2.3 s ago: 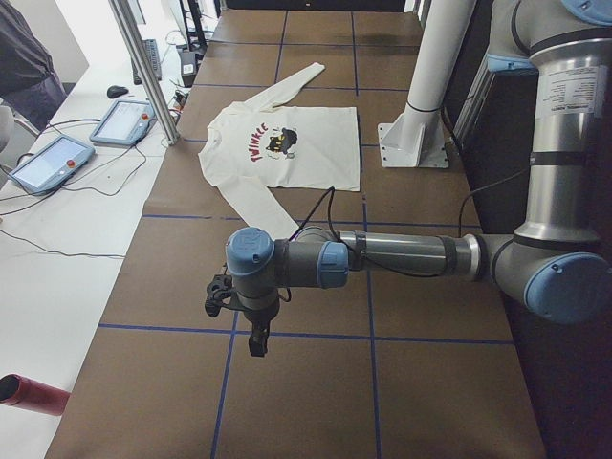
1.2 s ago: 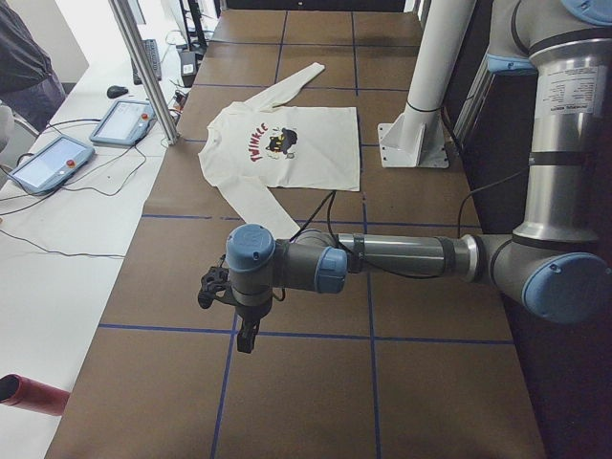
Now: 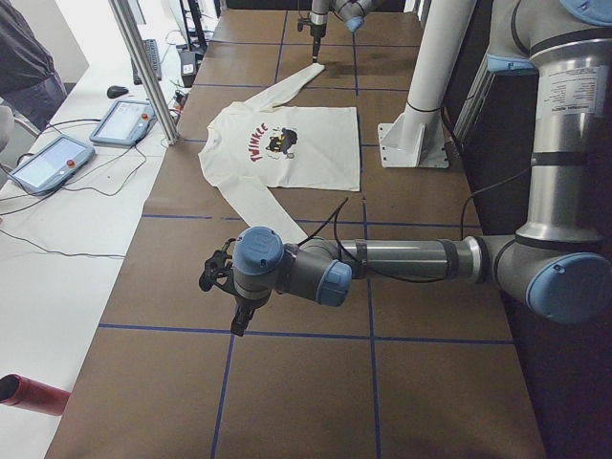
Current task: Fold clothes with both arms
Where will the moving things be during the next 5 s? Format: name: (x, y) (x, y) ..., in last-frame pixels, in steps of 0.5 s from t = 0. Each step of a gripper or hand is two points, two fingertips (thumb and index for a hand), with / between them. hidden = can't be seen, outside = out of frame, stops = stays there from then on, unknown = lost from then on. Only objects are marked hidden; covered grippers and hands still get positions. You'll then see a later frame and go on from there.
robot's right gripper: (316, 65)/(317, 57) (319, 70)/(320, 61) (320, 70)/(320, 64) (319, 69)/(319, 68) (310, 65)/(310, 65) (272, 60)/(272, 59) (231, 77)/(232, 77) (255, 135)/(255, 135) (267, 146)/(267, 145) (278, 156)/(278, 154) (273, 150)/(273, 142)

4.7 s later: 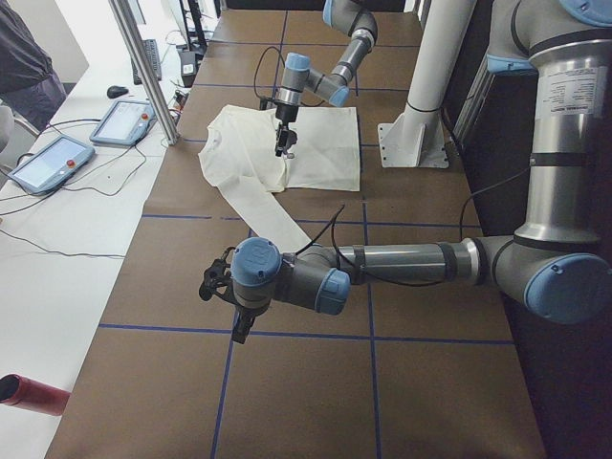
cream long-sleeve shirt: (273, 163) (273, 163) (273, 163) (273, 163) (273, 163) (273, 163) (273, 162) (273, 161) (273, 160) (275, 153) (277, 146)
human hand on the left: outside outside outside outside outside outside outside outside (16, 5)/(26, 11) (22, 14)/(27, 22) (29, 25)/(28, 34)
human hand on the right: outside outside outside outside outside outside outside outside (55, 57)/(59, 64) (55, 50)/(60, 57) (56, 44)/(60, 51)
robot's left gripper: (244, 333)/(258, 299) (244, 310)/(252, 278) (281, 268)/(278, 241) (311, 256)/(303, 234) (313, 268)/(304, 247) (312, 274)/(304, 254) (310, 272)/(305, 260) (307, 262)/(307, 262) (300, 229)/(300, 228) (272, 157)/(271, 157) (256, 87)/(255, 87)
robot's right gripper: (278, 157)/(277, 153) (265, 134)/(268, 124) (263, 93)/(266, 82) (266, 68)/(266, 58) (269, 65)/(269, 55) (269, 65)/(269, 55) (269, 65)/(269, 55) (269, 65)/(269, 55) (275, 59)/(275, 50) (289, 48)/(289, 39) (294, 43)/(294, 35)

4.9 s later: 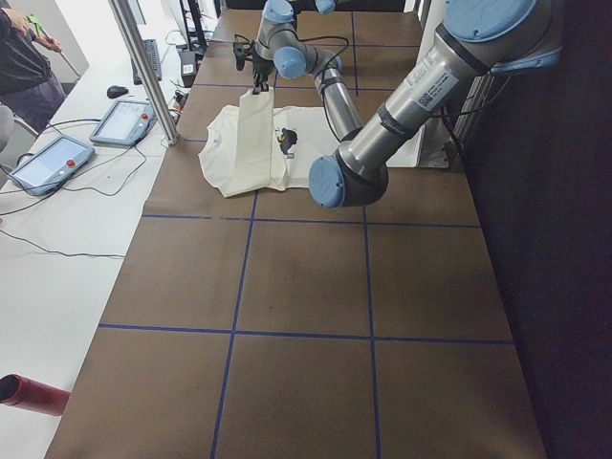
human hand on the left: (28, 23)/(28, 32) (32, 33)/(31, 41) (36, 42)/(34, 50) (37, 47)/(34, 55) (38, 59)/(35, 67) (40, 91)/(37, 99) (42, 92)/(38, 99) (42, 93)/(38, 99) (41, 93)/(37, 99) stops
robot's left gripper: (257, 99)/(257, 98) (269, 85)/(269, 84) (286, 96)/(284, 91) (292, 101)/(287, 83) (290, 123)/(288, 106) (296, 145)/(299, 129) (300, 154)/(305, 137) stops
robot's right gripper: (294, 43)/(294, 36) (294, 43)/(294, 36) (292, 45)/(293, 37) (290, 44)/(291, 37) (296, 51)/(297, 44) (312, 73)/(315, 64) (335, 97)/(338, 88) (348, 110)/(350, 100) (351, 112)/(353, 102) (352, 113)/(354, 104) (353, 111)/(353, 109)

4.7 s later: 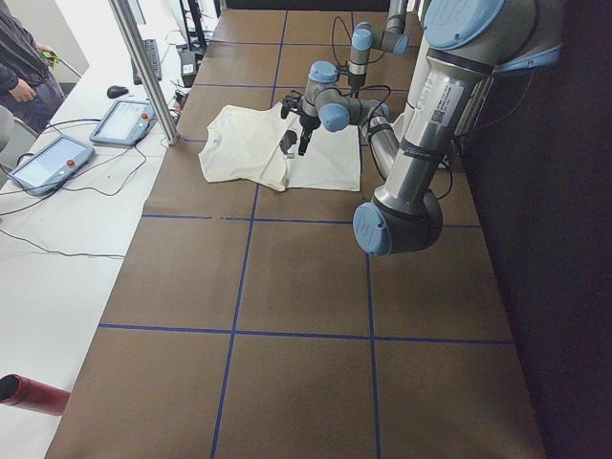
cream long-sleeve shirt: (279, 147) (280, 147) (281, 147) (281, 146) (281, 146) (281, 146) (282, 146) (287, 144) (301, 140) (303, 137) (297, 137)
robot's left gripper: (301, 155)/(306, 138) (301, 155)/(306, 138) (310, 167)/(311, 149) (340, 188)/(335, 169) (355, 193)/(349, 178) (356, 194)/(352, 184) (356, 189)/(356, 188) (360, 174)/(359, 174) (372, 160)/(372, 160) (384, 152)/(384, 152) (368, 145)/(367, 145)
robot's right gripper: (352, 113)/(354, 107) (353, 110)/(353, 110) (353, 106)/(353, 106) (352, 103)/(352, 103) (351, 102)/(351, 102) (351, 102)/(351, 102) (349, 101)/(349, 101) (348, 94)/(348, 94) (362, 80)/(362, 80) (379, 74)/(379, 74) (356, 77)/(356, 77)

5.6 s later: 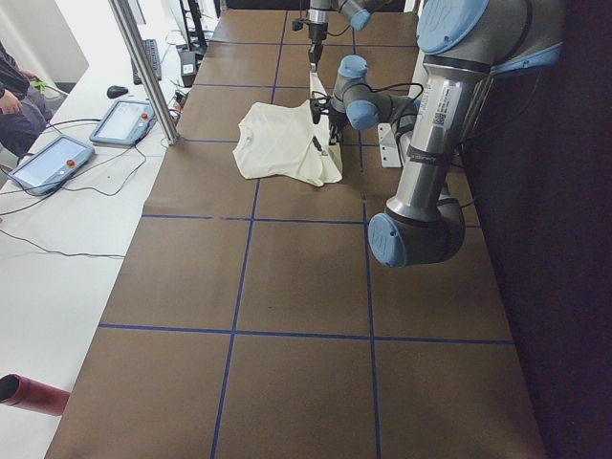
cream long-sleeve shirt: (291, 137) (286, 139) (281, 141) (277, 143) (277, 143) (276, 143) (276, 143) (276, 143) (276, 143) (291, 136) (307, 128)
human hand on the left: (20, 104)/(17, 112) (19, 113)/(17, 120) (18, 121)/(17, 127) (18, 127)/(17, 133) (19, 125)/(18, 131) (20, 124)/(19, 130) (13, 129)/(13, 135) (11, 133)/(10, 139) stops
robot's left gripper: (328, 144)/(328, 144) (293, 147)/(293, 146) (262, 168)/(262, 168) (253, 175)/(253, 174) (252, 168)/(252, 168) (252, 170)/(252, 164) (254, 172)/(252, 153) (257, 167)/(255, 147) (258, 168)/(256, 148) (258, 168)/(256, 148) (259, 163)/(258, 143)
robot's right gripper: (311, 73)/(311, 73) (278, 75)/(278, 75) (257, 86)/(257, 86) (254, 90)/(255, 90) (254, 91)/(254, 91) (255, 93)/(258, 92) (271, 92)/(279, 87) (302, 100)/(308, 94) (304, 105)/(307, 101) (306, 103)/(306, 103) (339, 98)/(339, 98)

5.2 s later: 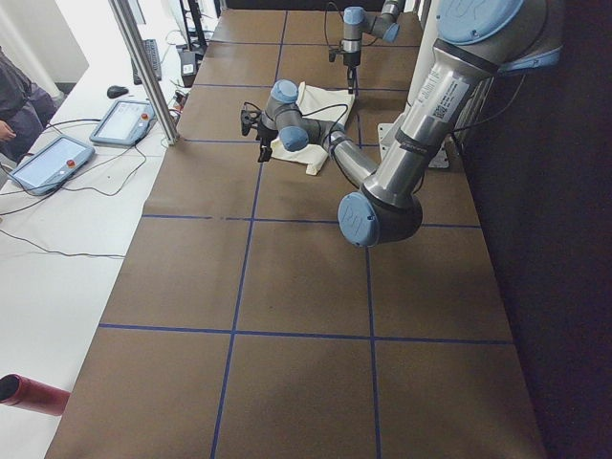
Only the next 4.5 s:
cream long-sleeve shirt: (312, 125) (314, 123) (317, 121) (318, 120) (318, 120) (318, 121) (312, 125) (307, 130) (296, 134) (283, 139)
human hand on the left: (14, 133)/(12, 140) (16, 133)/(14, 139) (17, 132)/(16, 139) (18, 132)/(16, 139) (17, 133)/(15, 139) (17, 132)/(15, 139) (20, 128)/(18, 135) (24, 124)/(21, 130) (22, 126)/(20, 132) (18, 130)/(16, 137)
robot's left gripper: (260, 162)/(259, 142) (273, 154)/(271, 134) (317, 157)/(310, 140) (336, 160)/(327, 145) (333, 161)/(325, 147) (330, 164)/(322, 152) (322, 159)/(322, 158) (291, 161)/(290, 161) (238, 156)/(238, 155) (225, 153)/(225, 147)
robot's right gripper: (350, 95)/(350, 95) (367, 91)/(366, 89) (342, 82)/(343, 78) (331, 78)/(334, 74) (330, 79)/(333, 75) (330, 79)/(333, 75) (329, 78)/(332, 74) (328, 76)/(330, 73) stops

